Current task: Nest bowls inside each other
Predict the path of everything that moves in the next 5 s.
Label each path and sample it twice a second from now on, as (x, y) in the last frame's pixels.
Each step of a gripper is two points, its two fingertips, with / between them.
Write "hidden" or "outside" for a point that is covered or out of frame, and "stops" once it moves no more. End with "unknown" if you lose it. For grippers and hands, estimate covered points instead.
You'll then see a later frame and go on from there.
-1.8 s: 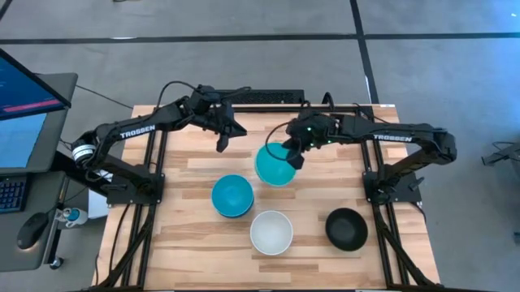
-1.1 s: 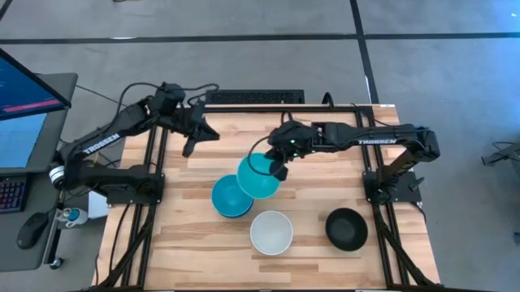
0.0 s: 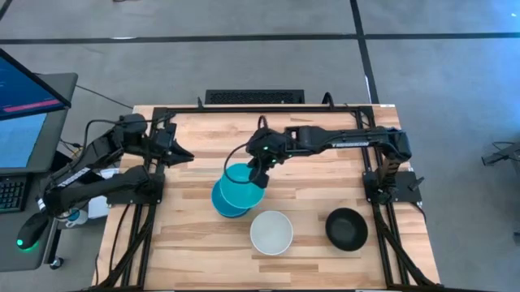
turquoise bowl: (242, 186) (231, 193) (231, 195) (232, 199) (233, 202) stops
blue bowl: (232, 195) (232, 195) (232, 196) (232, 200) (233, 203) stops
robot's left gripper: (194, 157)/(193, 160) (193, 157)/(192, 159) (193, 156)/(192, 158) (193, 155)/(193, 158) (193, 155)/(193, 157) (193, 154)/(193, 156) (193, 154)/(193, 156) (193, 154)/(193, 156) (190, 158)/(190, 160) (182, 156)/(182, 159) (182, 151)/(182, 153)
robot's right gripper: (248, 168)/(248, 168) (235, 173)/(235, 172) (235, 177)/(235, 175) (235, 179)/(236, 177) (236, 185)/(236, 185) (236, 189)/(237, 184) (241, 186)/(242, 181) (258, 193)/(259, 187) (262, 188)/(263, 181) (254, 186)/(255, 180) (269, 191)/(270, 185)

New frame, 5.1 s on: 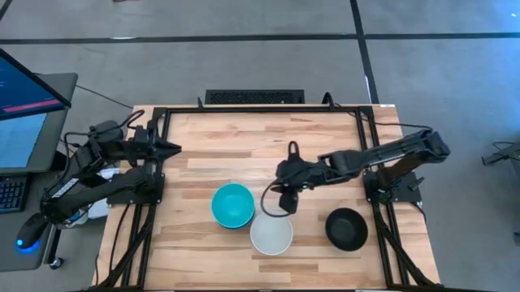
white bowl: (271, 233) (271, 233) (271, 233) (271, 233) (271, 234) (271, 234) (273, 233) (270, 231) (258, 219) (245, 207) (239, 203)
robot's left gripper: (182, 148)/(182, 150) (186, 143)/(186, 145) (189, 140)/(189, 142) stops
robot's right gripper: (273, 190)/(274, 185) (286, 209)/(287, 203) (282, 221)/(283, 216) (279, 218)/(281, 213) (282, 215)/(284, 210) (277, 221)/(278, 216) (277, 216)/(277, 216) (274, 210)/(275, 210) (265, 187)/(265, 187) (250, 173)/(250, 173) (235, 185)/(235, 185)

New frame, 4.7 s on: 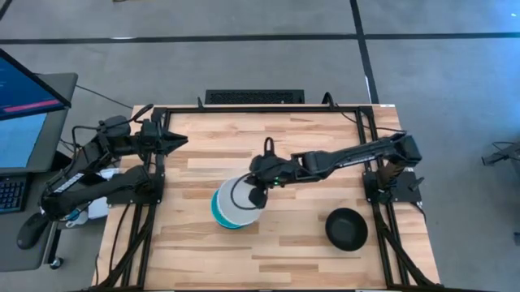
white bowl: (240, 202) (237, 204) (234, 206) (232, 206) (232, 205) (231, 208) stops
robot's right gripper: (245, 181)/(245, 180) (236, 187)/(237, 187) (237, 188)/(237, 188) (238, 186)/(239, 186) (239, 187)/(240, 184) (234, 189)/(236, 186) (237, 191)/(239, 187) (245, 184)/(246, 179) (263, 175)/(264, 171) (298, 179)/(301, 175) (334, 196)/(336, 192)

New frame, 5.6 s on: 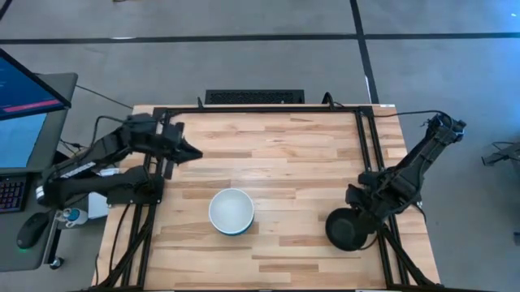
black bowl: (346, 230) (346, 230) (349, 227) (349, 227) (349, 227) (349, 227) (348, 226) (345, 225) (336, 224) (313, 205) (282, 192)
robot's left gripper: (202, 152)/(202, 154) (210, 157)/(209, 159) (209, 155)/(209, 157) (210, 153)/(209, 155) (210, 151)/(210, 153) (210, 150)/(210, 152) (210, 150)/(210, 152) (210, 150)/(210, 152) (211, 149)/(210, 151) (211, 145)/(211, 147) (208, 139)/(208, 141)
robot's right gripper: (351, 209)/(351, 205) (355, 214)/(355, 210) (347, 213)/(347, 209) (343, 213)/(343, 209) (343, 210)/(343, 206) (342, 208)/(342, 203) (340, 207)/(340, 203) (336, 209)/(336, 205) (335, 209)/(335, 208) (316, 192)/(316, 192) (289, 177)/(289, 177)

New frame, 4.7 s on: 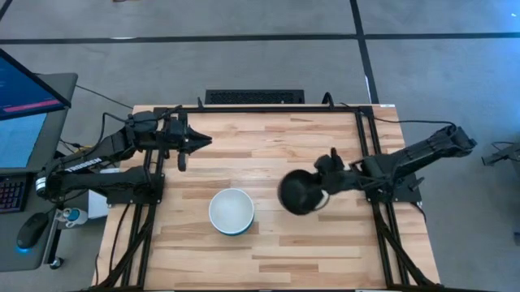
black bowl: (301, 192) (267, 193) (239, 202) (229, 209) (229, 212) (228, 215) (227, 218) stops
robot's left gripper: (211, 140)/(211, 142) (203, 153)/(203, 155) (188, 171)/(186, 173) (182, 172)/(180, 174) (181, 173)/(179, 175) (181, 172)/(179, 174) (181, 170)/(180, 172) (181, 170)/(180, 172) (182, 169)/(180, 172) (167, 160)/(166, 162) (152, 156)/(151, 158)
robot's right gripper: (307, 179)/(307, 179) (274, 178)/(275, 177) (247, 187)/(247, 187) (239, 198)/(239, 198) (238, 200)/(238, 199) (236, 203)/(238, 200) (233, 199)/(234, 195) (235, 201)/(237, 197) (262, 185)/(264, 181) (269, 178)/(270, 173) (285, 176)/(286, 172)

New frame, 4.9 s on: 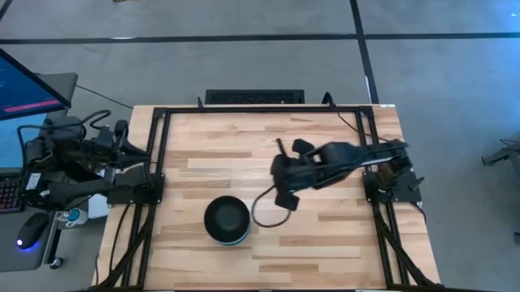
robot's left gripper: (152, 155)/(151, 158) (150, 154)/(150, 157) (135, 157)/(135, 159) (162, 164)/(162, 165) (181, 165)/(180, 167) (194, 164)/(193, 166) (202, 166)/(202, 167) stops
robot's right gripper: (280, 177)/(281, 172) (302, 185)/(304, 181) (317, 182)/(319, 179) (323, 180)/(325, 178) (327, 181)/(328, 178) stops

